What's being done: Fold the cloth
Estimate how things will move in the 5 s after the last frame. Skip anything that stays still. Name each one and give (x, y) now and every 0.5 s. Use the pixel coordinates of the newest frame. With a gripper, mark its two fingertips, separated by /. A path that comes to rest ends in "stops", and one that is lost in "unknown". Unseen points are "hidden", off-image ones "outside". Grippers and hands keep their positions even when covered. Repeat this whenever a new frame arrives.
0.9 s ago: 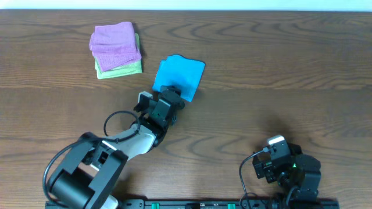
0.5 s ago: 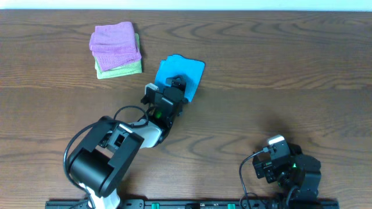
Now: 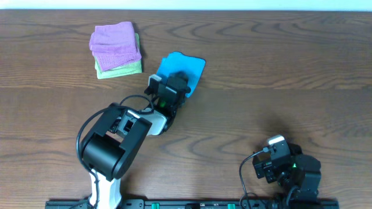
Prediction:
blue cloth: (180, 74) (179, 71) (157, 45) (114, 27) (94, 32) (97, 32) (89, 24) (86, 24) (91, 27) (103, 27) (106, 34)
robot's left gripper: (178, 85)/(181, 73) (177, 78)/(177, 78) (156, 45)/(156, 45) (108, 14)/(107, 14) (89, 30)/(89, 29) (96, 34)/(96, 33) (82, 25)/(82, 24) (85, 23)/(86, 22) (90, 25)/(90, 24) (99, 24)/(99, 24) (108, 42)/(113, 20)

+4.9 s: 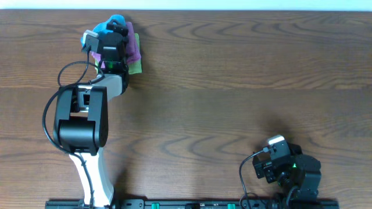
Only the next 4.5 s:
robot's left gripper: (108, 42)/(113, 21) (109, 46)/(114, 24) (106, 61)/(110, 35) (83, 95)/(91, 64) (62, 131)/(81, 103) (70, 135)/(98, 120) (93, 148)/(122, 146) stops

